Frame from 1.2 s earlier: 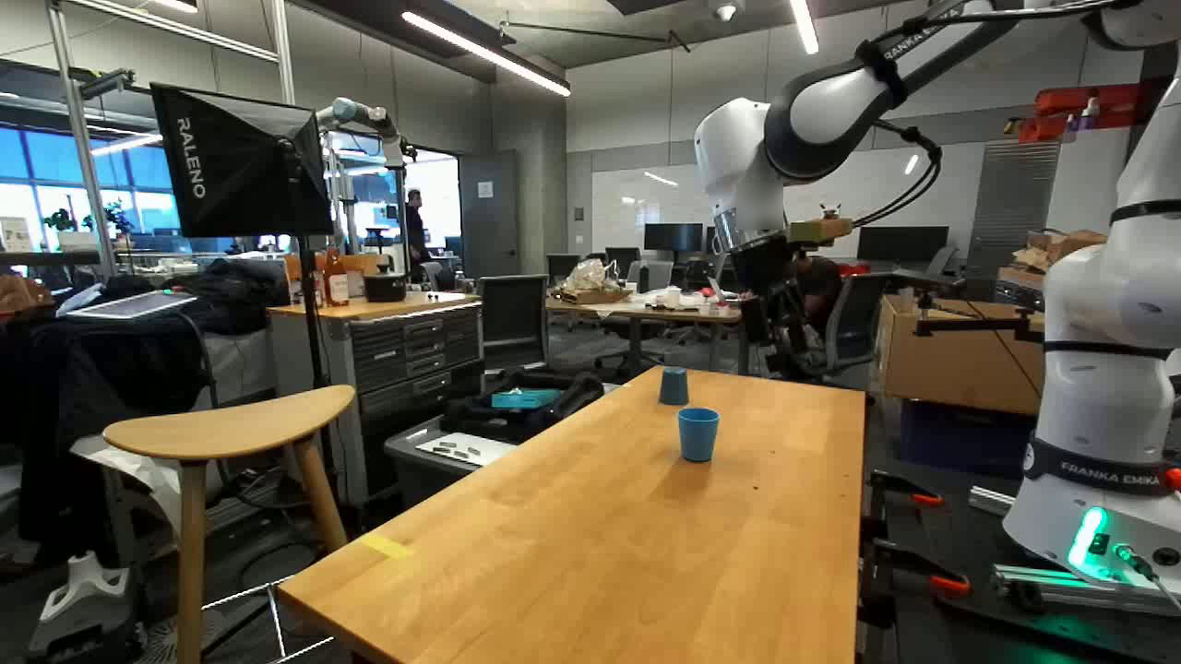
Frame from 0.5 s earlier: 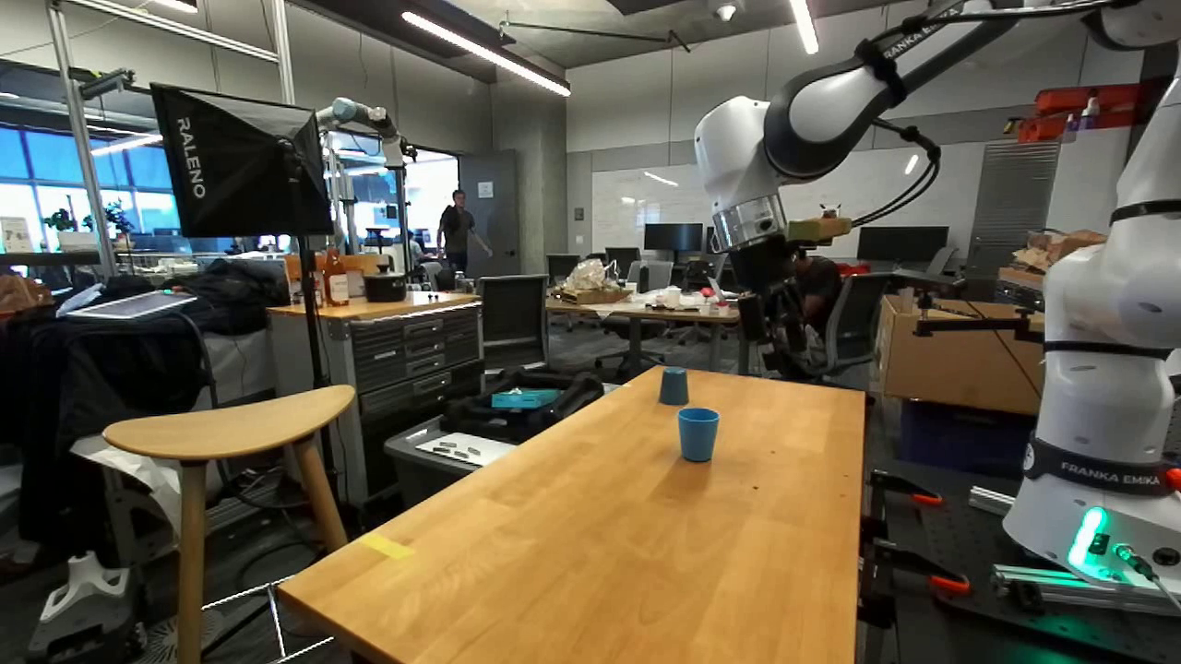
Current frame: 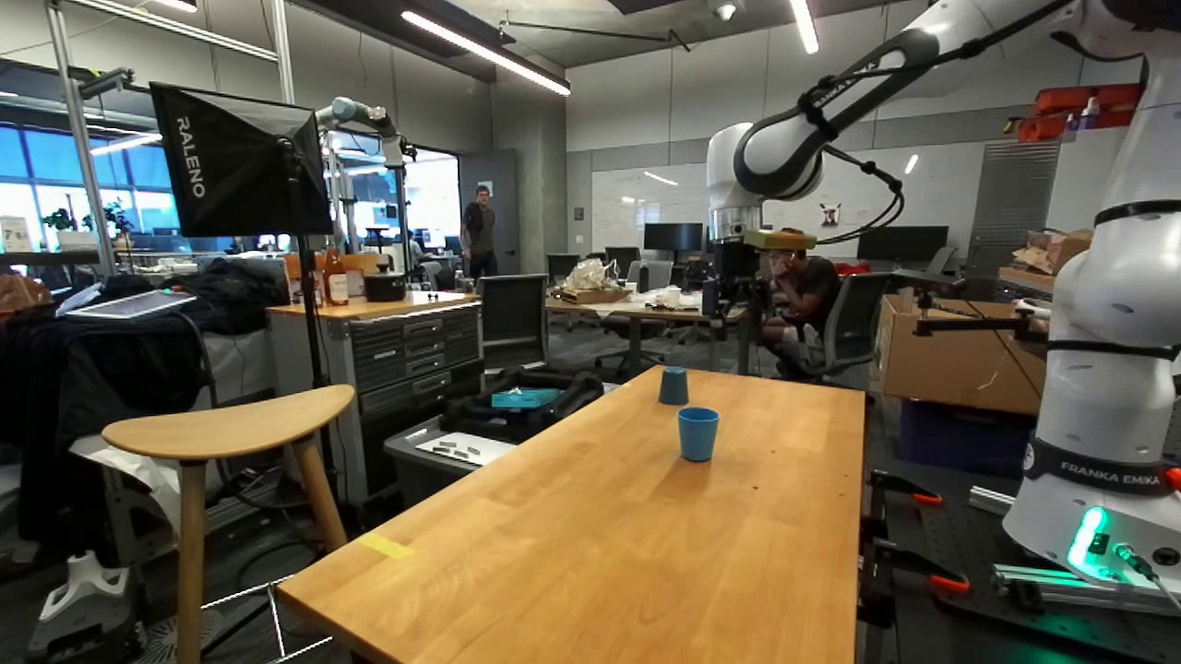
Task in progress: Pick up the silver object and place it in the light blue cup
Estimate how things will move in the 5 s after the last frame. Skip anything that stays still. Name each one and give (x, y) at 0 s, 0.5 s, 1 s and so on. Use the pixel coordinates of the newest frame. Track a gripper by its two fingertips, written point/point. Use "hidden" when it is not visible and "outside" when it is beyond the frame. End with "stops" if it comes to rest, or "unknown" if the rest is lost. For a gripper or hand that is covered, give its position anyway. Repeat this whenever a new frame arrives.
small silver object: hidden hidden hidden hidden hidden hidden (697, 404) (680, 381) hidden hidden hidden
gripper: (756, 335)/(724, 342) (729, 370)/(696, 374) (715, 401)/(682, 406) (718, 413)/(684, 417) (719, 417)/(688, 420) (712, 425)/(700, 426) (703, 408)/(691, 408) (688, 379)/(676, 378) (700, 393)/(689, 392) (705, 409)/(693, 408) (703, 406)/(681, 404)

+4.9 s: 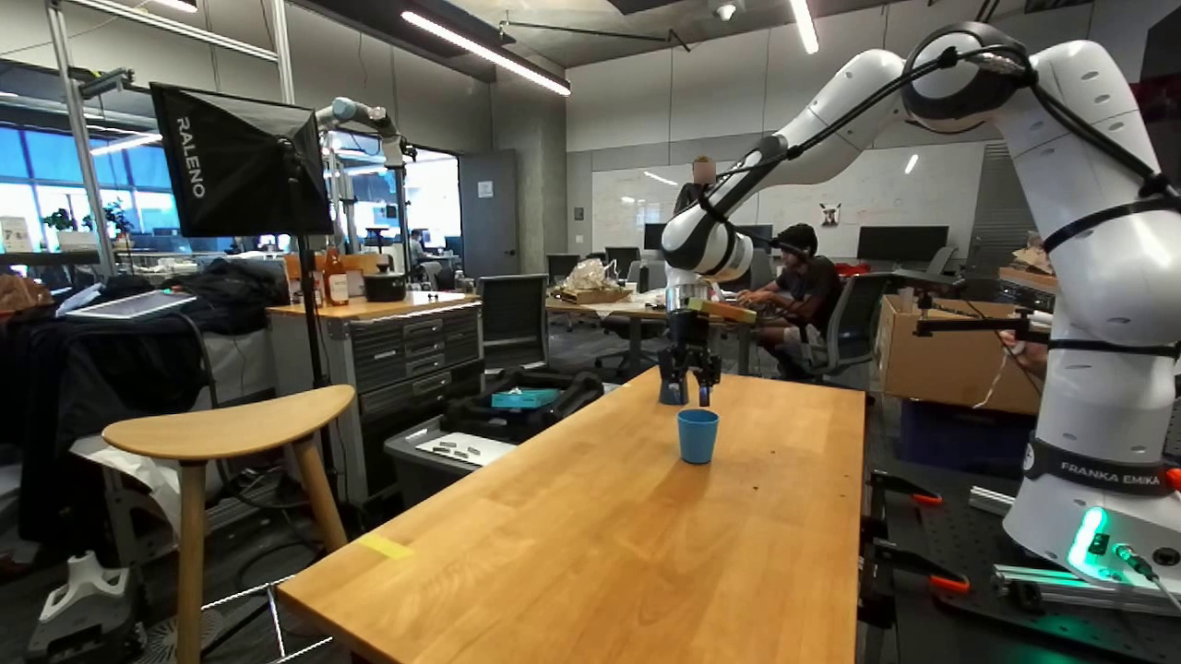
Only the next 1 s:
gripper: (705, 406)/(681, 405) (700, 386)/(697, 386) (710, 335)/(703, 337)

